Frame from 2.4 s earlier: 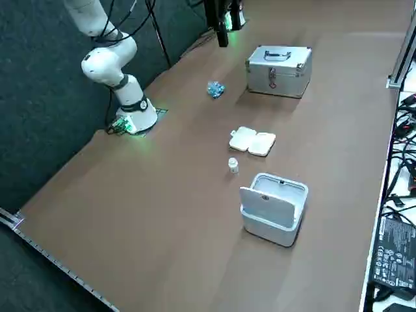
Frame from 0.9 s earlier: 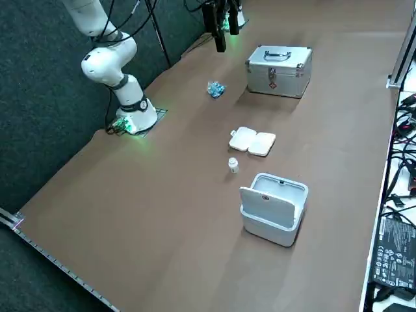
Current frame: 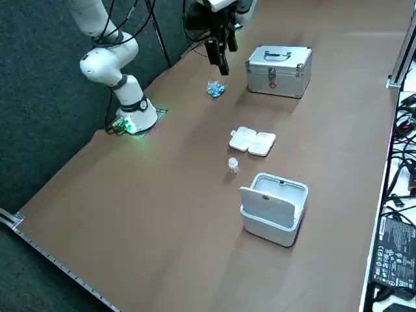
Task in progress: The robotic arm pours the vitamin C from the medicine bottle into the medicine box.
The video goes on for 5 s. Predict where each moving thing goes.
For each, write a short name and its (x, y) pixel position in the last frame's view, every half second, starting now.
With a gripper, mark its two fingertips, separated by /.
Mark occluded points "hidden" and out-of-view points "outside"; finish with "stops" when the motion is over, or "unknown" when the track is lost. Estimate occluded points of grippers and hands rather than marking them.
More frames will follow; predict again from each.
black two-finger gripper: (225, 74)/(233, 51) (228, 89)/(231, 66) (230, 105)/(228, 81) (232, 120)/(226, 96) (233, 134)/(225, 112) (234, 149)/(224, 128) (235, 162)/(224, 143) (237, 165)/(225, 148) (238, 168)/(226, 152) (240, 172)/(227, 156) (241, 172)/(229, 157)

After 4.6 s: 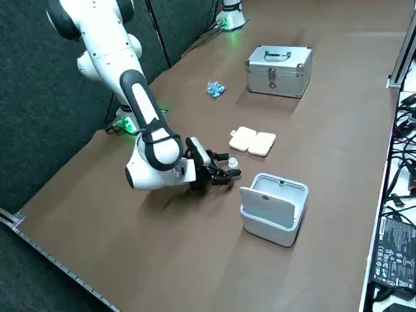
black two-finger gripper: (240, 172)/(228, 157) (241, 173)/(229, 157) (243, 173)/(231, 158) (244, 172)/(233, 158) (245, 170)/(233, 157) (245, 169)/(233, 156) (244, 169)/(234, 158) (244, 170)/(235, 160) (244, 169)/(236, 159) (244, 168)/(236, 159) (247, 167)/(239, 158)

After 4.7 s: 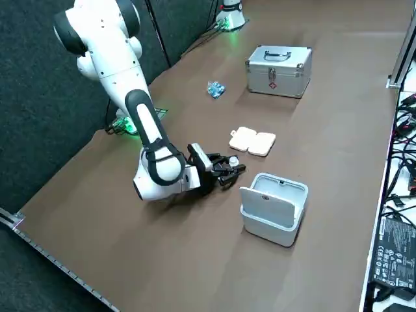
small white medicine bottle: (234, 164) (238, 163) (242, 162) (249, 158) (257, 152) (259, 146) (260, 140) (262, 135) stops
black two-finger gripper: (244, 168)/(237, 159) (249, 167)/(240, 157) (253, 165)/(244, 156) (259, 162)/(251, 153) (266, 158)/(259, 149) (267, 153)/(261, 143) (268, 147)/(263, 137) (270, 142)/(264, 133) (273, 138)/(264, 131) (272, 138)/(262, 132) (271, 140)/(257, 135)

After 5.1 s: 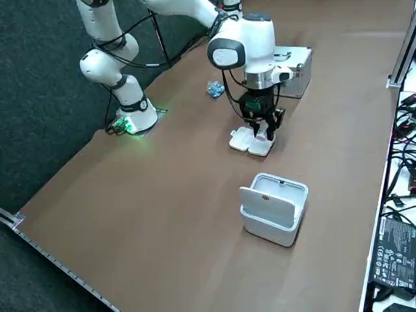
small white medicine bottle: (263, 133) (262, 132) (261, 132) (261, 131) (260, 130) (260, 129) (259, 127) stops
black two-finger gripper: (270, 140)/(257, 135) (270, 140)/(256, 136) (269, 139)/(255, 137) (268, 139)/(254, 138) (268, 137)/(253, 136) (267, 135)/(253, 135) (266, 134)/(252, 134) stops

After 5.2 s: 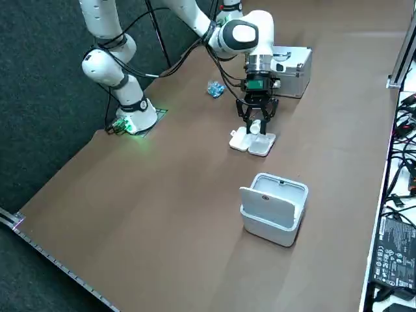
small white medicine bottle: (255, 127) (253, 125) (250, 123) (250, 128) (250, 133) (250, 136) (250, 136) (248, 139) (245, 145) (242, 151) (239, 156)
black two-finger gripper: (263, 134)/(249, 133) (261, 133)/(248, 129) (258, 132)/(246, 126) (258, 136)/(249, 129) (258, 140)/(251, 131) (258, 144)/(253, 133) (259, 144)/(252, 133) (258, 145)/(250, 135) (255, 151)/(247, 140) (251, 156)/(244, 146) (249, 160)/(241, 150)

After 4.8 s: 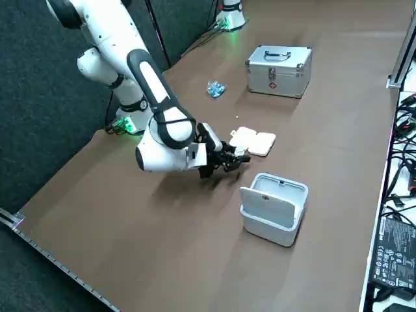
small white medicine bottle: (240, 154) (239, 157) (238, 160) (237, 162) (236, 163) stops
black two-finger gripper: (250, 159)/(242, 149) (249, 161)/(241, 152) (248, 164)/(240, 155) (247, 166)/(239, 157) (246, 168)/(238, 157) (246, 170)/(236, 156) (244, 174)/(233, 157) (240, 177)/(230, 159) (236, 172)/(226, 156) (234, 168)/(224, 152) (232, 160)/(221, 143)

